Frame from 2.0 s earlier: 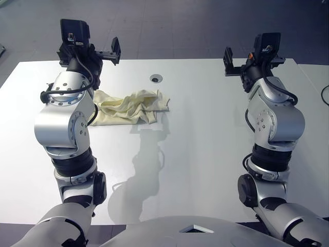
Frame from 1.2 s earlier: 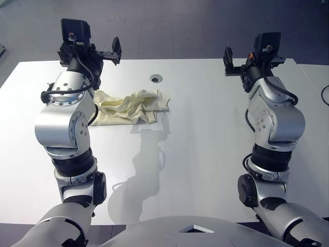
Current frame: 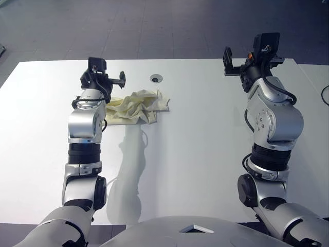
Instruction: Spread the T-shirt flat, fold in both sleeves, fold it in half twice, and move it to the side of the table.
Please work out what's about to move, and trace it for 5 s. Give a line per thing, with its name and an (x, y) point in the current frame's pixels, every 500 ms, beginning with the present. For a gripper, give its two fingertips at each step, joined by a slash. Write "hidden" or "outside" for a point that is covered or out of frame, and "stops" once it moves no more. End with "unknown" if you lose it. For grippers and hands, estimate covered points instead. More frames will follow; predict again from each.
pale yellow T-shirt: (125, 108) (127, 110) (152, 135) (156, 140) stops
left gripper: (88, 72)/(122, 71) (104, 104)/(131, 104) (125, 122)/(155, 127) (108, 106)/(144, 109) (78, 76)/(120, 78) (71, 72)/(114, 73) (72, 72)/(115, 73) (72, 73)/(115, 74) (101, 78)/(133, 90) (121, 92)/(141, 108) (134, 110)/(142, 127)
right gripper: (271, 45)/(227, 47) (270, 43)/(227, 45) (272, 49)/(228, 50) (238, 67)/(205, 79) (182, 97)/(172, 123) (170, 117)/(168, 145) (170, 121)/(169, 142) (170, 126)/(171, 136) (183, 120)/(184, 125) (188, 117)/(188, 120) (188, 117)/(188, 120)

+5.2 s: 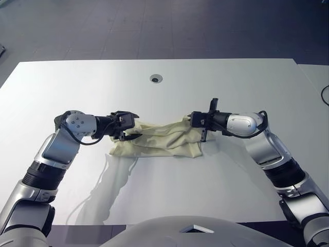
pale yellow T-shirt: (158, 138) (159, 136) (163, 128) (174, 94) (178, 54) (180, 40) (177, 45) (175, 70) (176, 108) (177, 146) (177, 153)
left gripper: (139, 117)/(143, 134) (143, 116)/(145, 124) (146, 104)/(147, 107) (148, 64)/(149, 66) (148, 14)/(149, 16) (147, 0)/(148, 1) (142, 11)/(143, 13) (135, 51)/(134, 55) (133, 112)/(130, 118) (131, 174)/(125, 182) (123, 132)/(118, 151)
right gripper: (188, 116)/(188, 119) (190, 113)/(190, 116) (195, 103)/(195, 106) (205, 61)/(204, 64) (219, 10)/(218, 12) (227, 0)/(225, 0) (223, 8)/(222, 9) (217, 45)/(216, 48) (216, 106)/(216, 112) (214, 167)/(217, 176) (210, 152)/(215, 171)

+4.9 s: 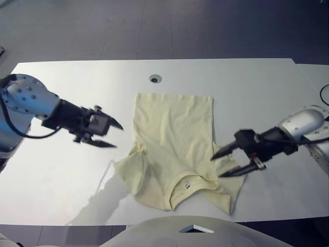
pale yellow T-shirt: (177, 153) (177, 153) (177, 153) (179, 152) (181, 152) (182, 151) (182, 151) (182, 151) (177, 150) (169, 149) (162, 148)
left gripper: (123, 129)/(117, 147) (122, 141)/(122, 170) (126, 142)/(126, 171) (116, 139)/(123, 162) (106, 136)/(120, 154) (96, 133)/(117, 145) (105, 146)/(118, 152) (115, 159)/(120, 158) (114, 155)/(115, 153) (105, 142)/(107, 139) (99, 137)/(100, 135)
right gripper: (210, 160)/(218, 177) (208, 122)/(204, 148) (210, 97)/(197, 121) (225, 99)/(208, 116) (241, 101)/(219, 111) (257, 102)/(230, 107) (267, 114)/(241, 111) (277, 126)/(253, 115) (281, 127)/(256, 113) (279, 121)/(255, 106) (287, 117)/(262, 101)

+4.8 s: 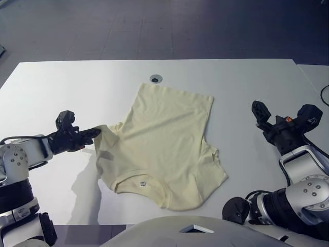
pale yellow T-shirt: (163, 148) (162, 148) (163, 148) (167, 148) (168, 148) (168, 148) (168, 148) (170, 146) (178, 142) (185, 141) (183, 140)
left gripper: (100, 133)/(101, 131) (100, 141)/(102, 139) (116, 143)/(118, 141) (131, 144)/(137, 142) (97, 122)/(117, 120) (80, 108)/(110, 107) (86, 108)/(116, 107) (86, 109)/(116, 108) (85, 110)/(115, 109) (86, 113)/(117, 114) (94, 118)/(121, 125)
right gripper: (278, 117)/(254, 102) (295, 118)/(269, 102) (289, 122)/(263, 107) (274, 126)/(250, 112) (248, 156)/(225, 146) (227, 176)/(208, 167) (218, 177)/(208, 169) (222, 166)/(219, 162) (233, 149)/(231, 146) (240, 138)/(236, 137) (243, 128)/(234, 134)

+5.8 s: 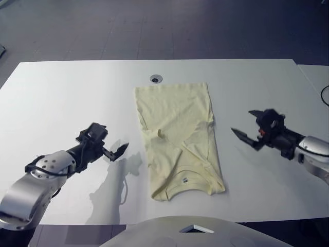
pale yellow T-shirt: (179, 138) (179, 140) (179, 141) (177, 142) (176, 142) (174, 145) (172, 144) (171, 138) (170, 130) (170, 124) (171, 119)
left gripper: (106, 127)/(129, 143) (131, 145)/(142, 163) (155, 164)/(155, 183) (158, 173)/(156, 187) (156, 179)/(154, 187) (152, 184)/(150, 188) (144, 174)/(143, 179) (143, 149)/(142, 152) (149, 115)/(148, 117) (149, 103)/(148, 105) (142, 98)/(144, 99)
right gripper: (248, 112)/(231, 128) (231, 132)/(224, 155) (213, 153)/(217, 181) (208, 163)/(212, 185) (205, 171)/(209, 183) (204, 179)/(206, 184) (205, 165)/(206, 171) (200, 136)/(198, 141) (191, 108)/(189, 110) (192, 95)/(190, 97) (198, 81)/(194, 84)

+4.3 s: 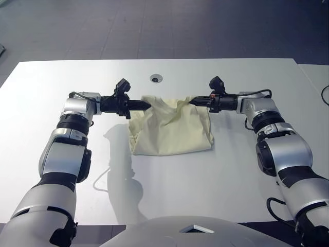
pale yellow T-shirt: (170, 127) (171, 121) (171, 116) (171, 113) (171, 113) (174, 121) (177, 132) (176, 134) (172, 137) (169, 138) (169, 138)
left gripper: (151, 105)/(150, 107) (145, 100)/(145, 101) (138, 94)/(141, 96) (137, 90)/(144, 95) (144, 98)/(156, 114) (145, 108)/(154, 133) (138, 101)/(142, 128) (140, 97)/(146, 125) (141, 91)/(146, 117) (132, 87)/(142, 115) (133, 132)/(138, 163)
right gripper: (190, 100)/(189, 102) (196, 86)/(192, 89) (201, 73)/(196, 76) (205, 69)/(196, 77) (204, 82)/(193, 99) (193, 104)/(190, 130) (190, 110)/(189, 139) (200, 96)/(195, 125) (186, 124)/(190, 151) (187, 130)/(187, 161) (202, 154)/(203, 187)

